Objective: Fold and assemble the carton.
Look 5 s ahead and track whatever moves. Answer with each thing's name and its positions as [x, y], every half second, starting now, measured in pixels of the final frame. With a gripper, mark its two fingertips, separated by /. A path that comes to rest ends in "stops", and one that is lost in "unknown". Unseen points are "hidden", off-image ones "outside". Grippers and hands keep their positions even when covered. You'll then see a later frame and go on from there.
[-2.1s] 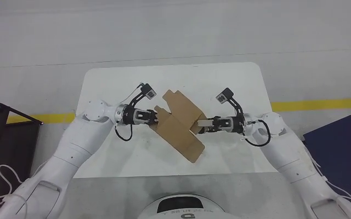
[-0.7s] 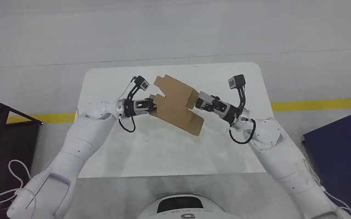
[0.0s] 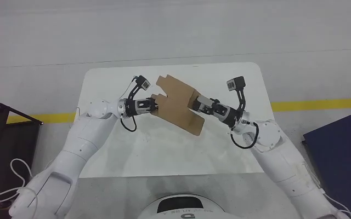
brown cardboard carton: [178, 105] [179, 108] [180, 111] [179, 113] [189, 109] [195, 101] [190, 99] [189, 103] [188, 106] [188, 103] [191, 95]
left gripper: [162, 105]/[162, 106] [161, 105]/[161, 107] [162, 107]/[162, 109] [162, 108]/[162, 109] [154, 93]/[156, 99] [166, 115]/[162, 111] [175, 107]/[169, 104] [165, 94]/[162, 98] [146, 82]/[147, 92] [129, 75]/[135, 86] [128, 75]/[135, 85]
right gripper: [197, 97]/[193, 106] [194, 97]/[189, 108] [190, 100]/[187, 111] [181, 106]/[183, 111] [188, 103]/[190, 106] [196, 94]/[197, 98] [188, 98]/[189, 102] [187, 100]/[188, 104] [190, 98]/[191, 101] [196, 92]/[196, 94] [200, 87]/[199, 89]

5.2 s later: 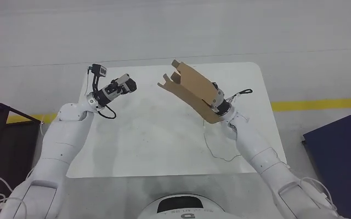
brown cardboard carton: [193, 91] [199, 93] [197, 95] [194, 97] [194, 96] [196, 93] [197, 94] [198, 94] [200, 95] [199, 95] [202, 93]
left gripper: [128, 75]/[135, 85] [148, 95]/[157, 107] [160, 85]/[171, 99] [158, 77]/[167, 85] [158, 78]/[166, 88] [149, 70]/[162, 79] [153, 74]/[168, 83] [157, 77]/[174, 87] [161, 81]/[180, 91] [164, 82]/[181, 92] [154, 73]/[170, 80]
right gripper: [202, 85]/[201, 88] [207, 90]/[206, 92] [205, 91]/[203, 93] [202, 93]/[201, 94] [202, 92]/[201, 94] [205, 89]/[203, 91] [205, 90]/[204, 91] [206, 90]/[204, 92] [207, 90]/[205, 92] [206, 90]/[204, 92] [209, 88]/[208, 90]

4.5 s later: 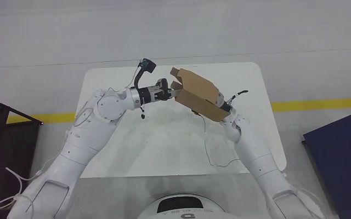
brown cardboard carton: [199, 95] [202, 93] [206, 90] [202, 95] [202, 96] [201, 97] [202, 97] [202, 97] [200, 97] stops
left gripper: [165, 82]/[182, 93] [155, 74]/[171, 81] [150, 76]/[167, 81] [157, 76]/[179, 84] [166, 77]/[185, 88] [162, 72]/[181, 82] [163, 67]/[182, 77] [166, 64]/[185, 72] [171, 65]/[189, 75] [162, 62]/[179, 69] [141, 61]/[154, 61]
right gripper: [206, 90]/[204, 92] [209, 88]/[207, 90] [213, 87]/[211, 88] [208, 92]/[207, 93] [207, 92]/[206, 94] [207, 93]/[205, 95] [207, 93]/[206, 94] [208, 93]/[206, 94] [206, 93]/[204, 95] stops

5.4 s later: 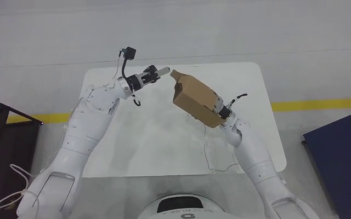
brown cardboard carton: [196, 100] [197, 100] [198, 99] [198, 99] [199, 99] [199, 99] [200, 98] [201, 97] [198, 94] [196, 97] [197, 107]
left gripper: [154, 67]/[169, 69] [154, 59]/[170, 57] [158, 64]/[175, 67] [163, 70]/[180, 77] [165, 74]/[183, 84] [166, 75]/[185, 87] [157, 70]/[174, 79] [142, 66]/[156, 70] [137, 65]/[150, 68] [133, 65]/[146, 67] [133, 65]/[146, 67]
right gripper: [203, 95]/[202, 97] [205, 95]/[203, 97] [204, 94]/[203, 96] [204, 93]/[202, 95] [204, 93]/[202, 94] [204, 93]/[202, 94] [206, 92]/[204, 94] [206, 91]/[205, 92] [203, 87]/[202, 89] [199, 88]/[198, 90] [190, 97]/[191, 99]

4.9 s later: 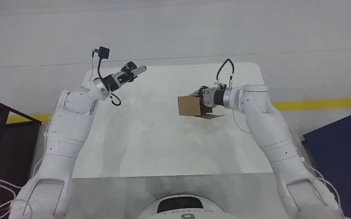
brown cardboard carton: [195, 107] [205, 107] [205, 109] [203, 109] [203, 109] [203, 109] [203, 109] [203, 109] [207, 104] [203, 99] [194, 103]
right gripper: [189, 96]/[190, 98] [195, 101]/[197, 102] [195, 103]/[197, 104] [192, 103]/[200, 105] [177, 59]/[194, 93] [216, 60]/[218, 97] [204, 90]/[210, 109] [201, 109]/[211, 112] [211, 100]/[215, 101] [210, 96]/[213, 96] [202, 99]/[204, 100]

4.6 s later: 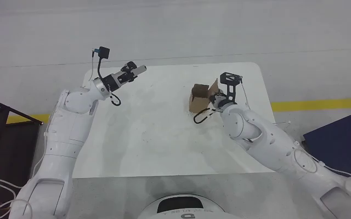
brown cardboard carton: [202, 98] [192, 104] [182, 111] [183, 106] [188, 97] [189, 96] [189, 96] [190, 96] [193, 98] [197, 101] [200, 103]
left gripper: [133, 65]/[146, 67] [133, 65]/[146, 67] [133, 65]/[146, 67] [133, 65]/[146, 67] [133, 65]/[146, 67] [145, 71]/[161, 87] [150, 67]/[167, 87] [156, 66]/[172, 87] [166, 74]/[181, 95] stops
right gripper: [210, 96]/[212, 96] [200, 100]/[202, 101] [191, 104]/[193, 106] [192, 100]/[194, 99] [196, 90]/[211, 76] [221, 89]/[257, 78] [232, 92]/[275, 83] [235, 94]/[278, 86] [233, 97]/[272, 87] [227, 98]/[263, 88] [220, 99]/[253, 88]

